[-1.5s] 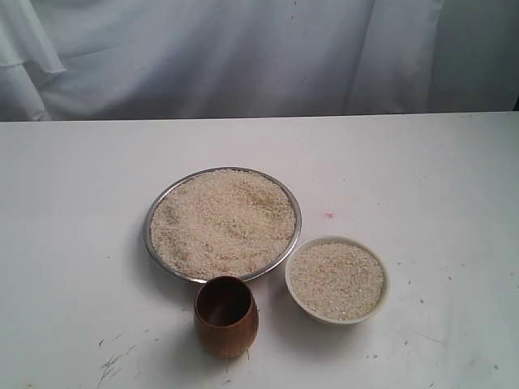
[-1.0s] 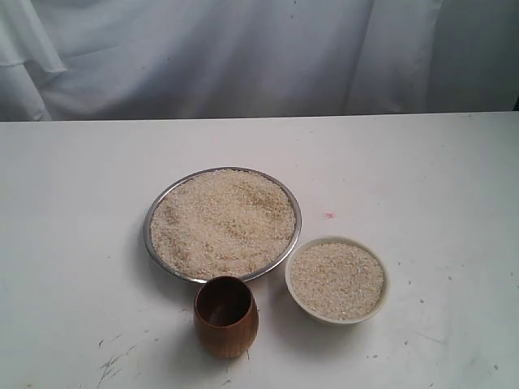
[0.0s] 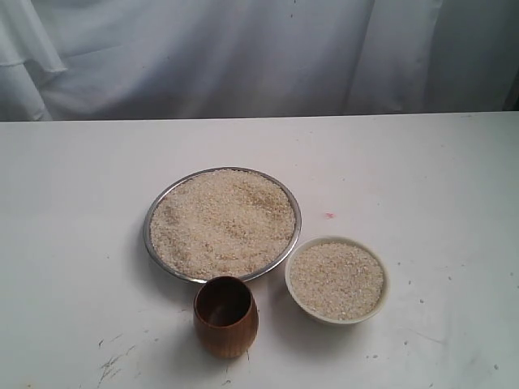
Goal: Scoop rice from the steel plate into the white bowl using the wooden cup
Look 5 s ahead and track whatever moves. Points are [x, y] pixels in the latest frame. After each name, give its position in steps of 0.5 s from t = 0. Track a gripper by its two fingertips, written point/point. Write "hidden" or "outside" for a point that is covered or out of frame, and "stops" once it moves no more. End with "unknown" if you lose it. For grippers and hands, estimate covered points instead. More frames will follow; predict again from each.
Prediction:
robot's left gripper: outside outside outside [6, 82]/[6, 82] [113, 159]/[113, 159] [145, 140]/[145, 140] [150, 151]/[150, 151] [164, 211]/[166, 215] [195, 252]/[211, 307] [205, 286]/[217, 337] [201, 276]/[222, 331]

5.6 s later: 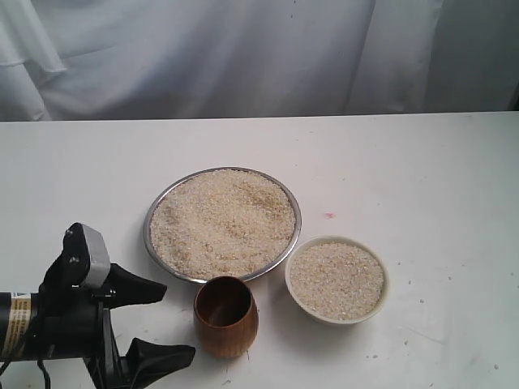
robot's left gripper: [193, 276]/[209, 344] [200, 261]/[209, 339] [204, 277]/[212, 353] [212, 258]/[221, 334] [219, 259]/[228, 334] [220, 257]/[230, 331] [210, 250]/[223, 321] [214, 262]/[219, 337] [227, 267]/[226, 344] [235, 259]/[230, 335] [237, 264]/[230, 339]

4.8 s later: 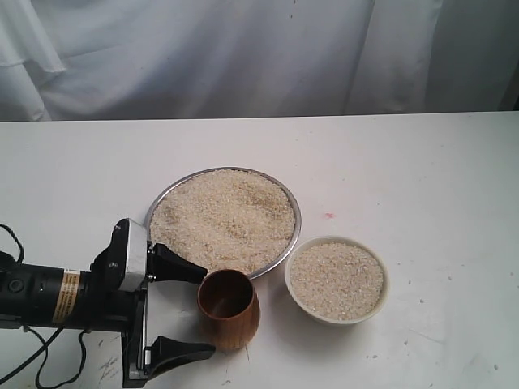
robot's left gripper: [234, 266]/[229, 341] [242, 266]/[232, 341] [244, 262]/[234, 336] [245, 259]/[236, 333] [245, 257]/[237, 331] [245, 255]/[238, 328] [247, 257]/[237, 332] [247, 266]/[230, 344] [266, 282]/[246, 353] [276, 277]/[258, 344] [278, 277]/[259, 345]

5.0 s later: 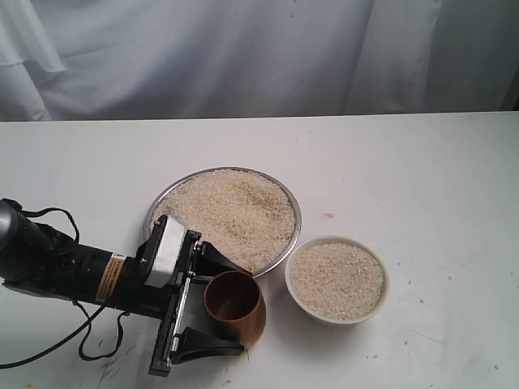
wooden cup: [235, 311] [235, 311] [235, 311] [235, 311] [235, 311] [235, 311] [235, 311] [235, 296] [233, 267] [204, 240] [184, 211]
robot's left gripper: [278, 277]/[259, 345] [278, 277]/[259, 345] [278, 277]/[259, 345] [278, 277]/[259, 345] [280, 277]/[261, 345] [279, 277]/[260, 345] [279, 279]/[262, 341] [281, 269]/[265, 331] [282, 235]/[272, 296] [269, 218]/[269, 272] [230, 168]/[240, 210]

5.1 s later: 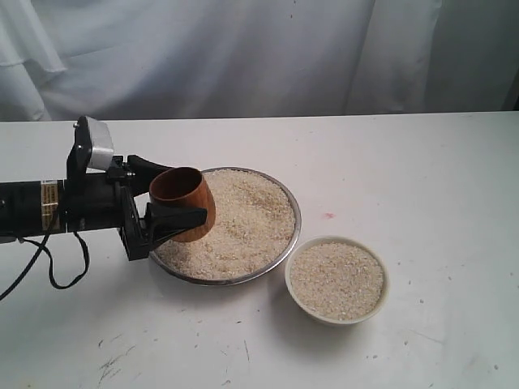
wooden cup: [182, 204] [188, 199] [200, 205] stops
robot's left gripper: [230, 164]/[242, 206] [244, 162]/[258, 201] [248, 169]/[266, 202] [238, 173]/[257, 206] [241, 171]/[259, 206] [245, 145]/[269, 186] [206, 87]/[246, 124] [176, 74]/[199, 124] [202, 174]/[209, 222] [201, 168]/[210, 214] [199, 161]/[213, 203]

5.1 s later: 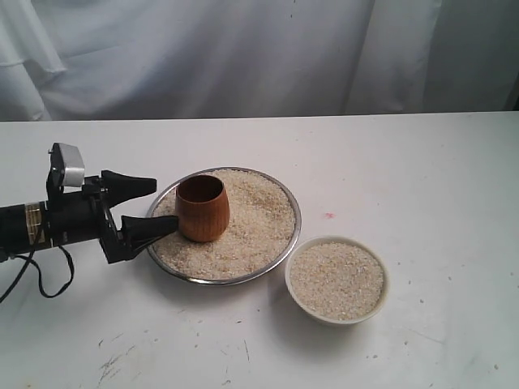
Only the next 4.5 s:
robot's left gripper: [199, 166]/[213, 206] [229, 186]/[239, 235] [226, 171]/[242, 217] [240, 181]/[254, 230] [240, 177]/[254, 225] [240, 178]/[254, 225] [238, 176]/[254, 223] [252, 179]/[267, 228] [255, 186]/[270, 232] [260, 183]/[277, 228]

